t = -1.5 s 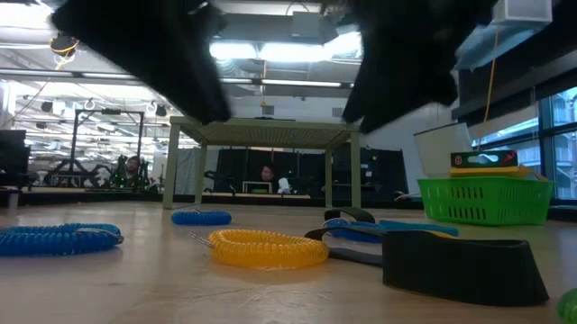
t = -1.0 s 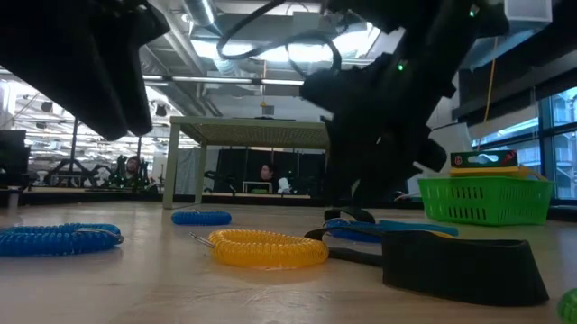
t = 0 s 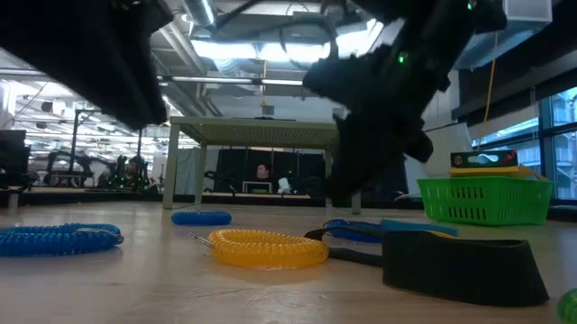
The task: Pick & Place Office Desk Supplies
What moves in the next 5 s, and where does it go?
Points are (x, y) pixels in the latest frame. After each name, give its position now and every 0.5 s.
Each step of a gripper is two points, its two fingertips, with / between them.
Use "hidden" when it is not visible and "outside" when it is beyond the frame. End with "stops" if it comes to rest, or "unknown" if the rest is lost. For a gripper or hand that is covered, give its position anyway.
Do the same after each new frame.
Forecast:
black elastic band: (341, 189) hidden hidden hidden hidden hidden hidden (278, 120) hidden hidden hidden
robot's left gripper: (164, 122)/(147, 126) (255, 89)/(252, 92) (319, 45)/(326, 35) (335, 35)/(341, 21) (336, 34)/(340, 20) (342, 35)/(345, 29) (344, 29)/(344, 29) (337, 38)/(337, 38) (48, 137)/(46, 137) outside outside
robot's right gripper: (333, 196)/(334, 196) (338, 121)/(338, 121) (326, 43)/(326, 44) (325, 36)/(324, 37) (339, 49)/(338, 50) (338, 49)/(337, 50) (342, 47)/(342, 49) outside/(360, 11) outside outside outside

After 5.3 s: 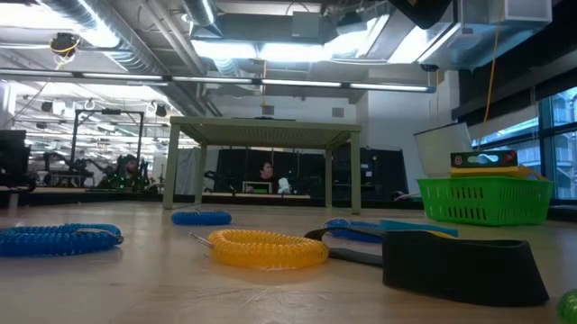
blue coil keychain: (359, 231) (359, 231) (359, 231) (359, 231) (359, 231) (361, 231) (372, 226) (363, 101) hidden hidden hidden
robot's left gripper: outside outside outside outside outside (54, 105)/(41, 94) (114, 96)/(111, 88) (140, 82)/(139, 73) (202, 31)/(206, 15) (220, 9)/outside (220, 9)/outside
robot's right gripper: outside outside outside (384, 23)/(381, 58) (384, 178)/(366, 178) (355, 250)/(348, 239) (354, 249)/(354, 248) (352, 105)/(352, 106) outside outside outside

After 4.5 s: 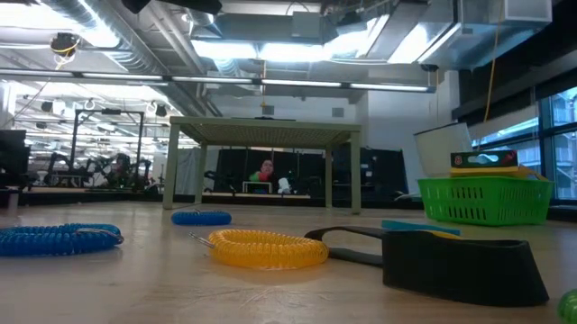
blue coil keychain: (201, 218) (201, 218) (201, 218) (201, 218) (201, 218) (203, 217) (206, 217) (219, 203) (236, 187) (292, 73) hidden
robot's left gripper: (220, 9)/outside (220, 9)/outside (220, 9)/outside (219, 20)/(217, 2) (216, 175)/(203, 183) (211, 231)/(202, 240) (212, 198)/(204, 203) (189, 230)/(180, 239) (194, 236)/(192, 236) (300, 58)/(299, 58) outside

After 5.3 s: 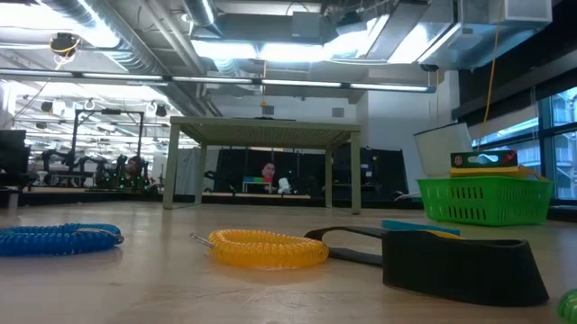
blue coil keychain: (56, 239) (56, 239) (56, 239) (56, 239) (56, 239) (56, 239) (56, 239) (56, 239) (56, 240) (56, 240) (69, 242)
robot's left gripper: outside outside outside outside outside (240, 26)/outside (187, 72)/(157, 46) (118, 115)/(67, 86) (65, 137)/outside (35, 267)/outside (29, 290)/(17, 294)

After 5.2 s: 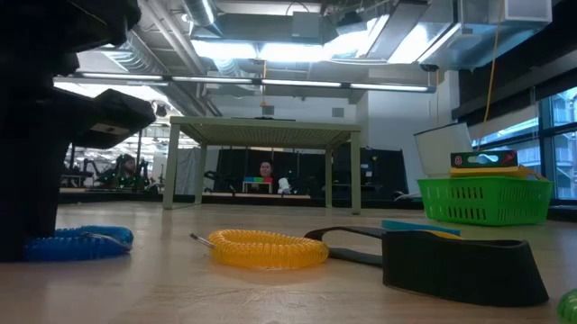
robot's left gripper: (47, 261)/(38, 263) outside outside outside outside outside outside outside (141, 100)/(107, 67) outside outside

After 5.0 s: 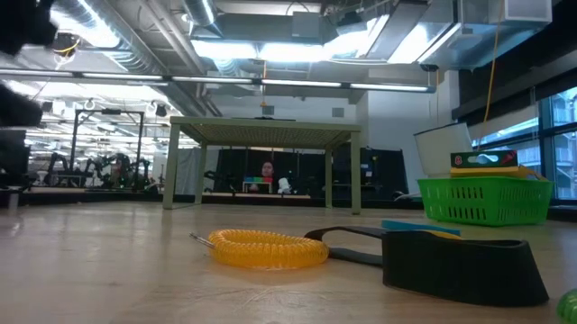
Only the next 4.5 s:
red coil keychain: hidden hidden (29, 207) (144, 108) hidden hidden hidden hidden hidden hidden
robot's left gripper: outside outside outside (171, 11)/(167, 9) outside outside outside outside outside outside

